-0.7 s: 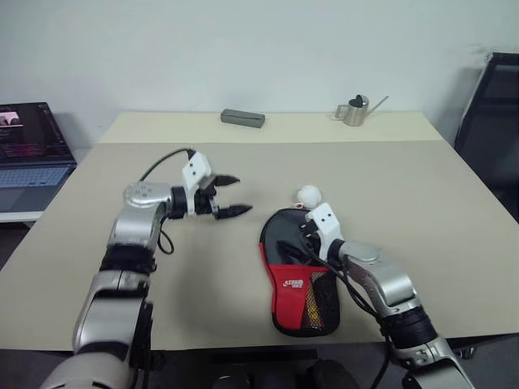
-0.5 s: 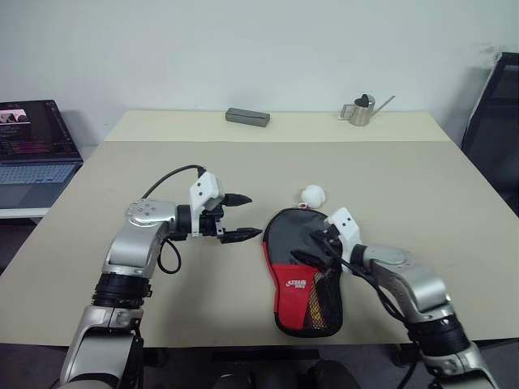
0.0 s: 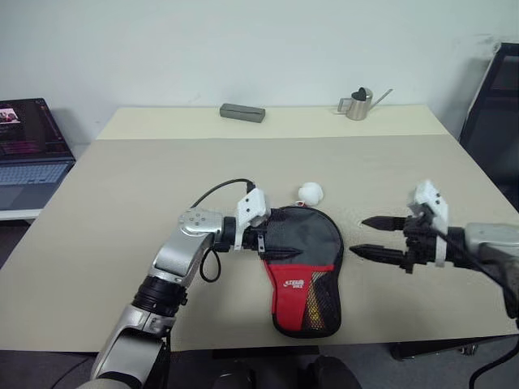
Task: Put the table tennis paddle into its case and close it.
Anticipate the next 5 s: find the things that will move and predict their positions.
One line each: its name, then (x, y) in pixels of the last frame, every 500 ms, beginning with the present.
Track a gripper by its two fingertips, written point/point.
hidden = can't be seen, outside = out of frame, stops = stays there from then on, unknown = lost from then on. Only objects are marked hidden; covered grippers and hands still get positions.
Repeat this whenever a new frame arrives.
white plush zipper charm: (310, 195) (310, 195) (310, 195) (309, 194) (308, 193) (307, 192) (322, 187) (355, 200) (365, 230) (370, 263) (370, 289)
left gripper: (290, 215)/(302, 251) (301, 226)/(311, 259) (304, 231)/(314, 263) (303, 232)/(313, 263) (302, 232)/(312, 264) (302, 233)/(312, 264) (303, 233)/(313, 265) (305, 235)/(314, 266) (305, 236)/(314, 268) (307, 237)/(314, 269) (311, 239)/(317, 271)
right gripper: (362, 222)/(349, 248) (359, 202)/(345, 228) (339, 178)/(320, 194) (318, 179)/(300, 185) (311, 188)/(297, 191) (308, 190)/(297, 194) (322, 184)/(313, 188) (357, 194)/(347, 203) (369, 224)/(359, 235) (378, 259)/(367, 271) (378, 281)/(371, 297)

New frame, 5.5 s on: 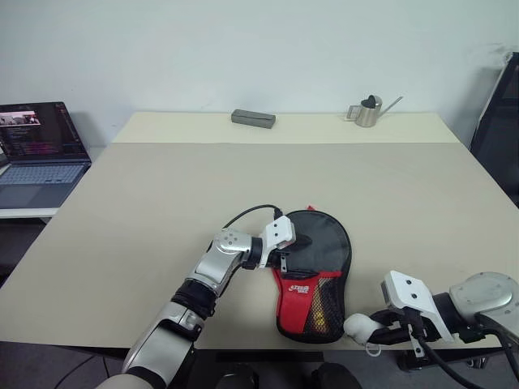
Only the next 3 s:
white plush zipper charm: (362, 329) (352, 352) (345, 345) (341, 320) (330, 327) stops
left gripper: (312, 241)/(319, 273) (313, 241)/(320, 274) (314, 241)/(321, 274) (315, 241)/(321, 274) (315, 241)/(322, 274) (314, 240)/(321, 273) (282, 203)/(294, 236)
right gripper: (367, 318)/(367, 340) (358, 339)/(360, 364) (346, 328)/(347, 362) (335, 299)/(335, 341) (333, 305)/(345, 355) (338, 241)/(334, 280) (344, 199)/(333, 224)

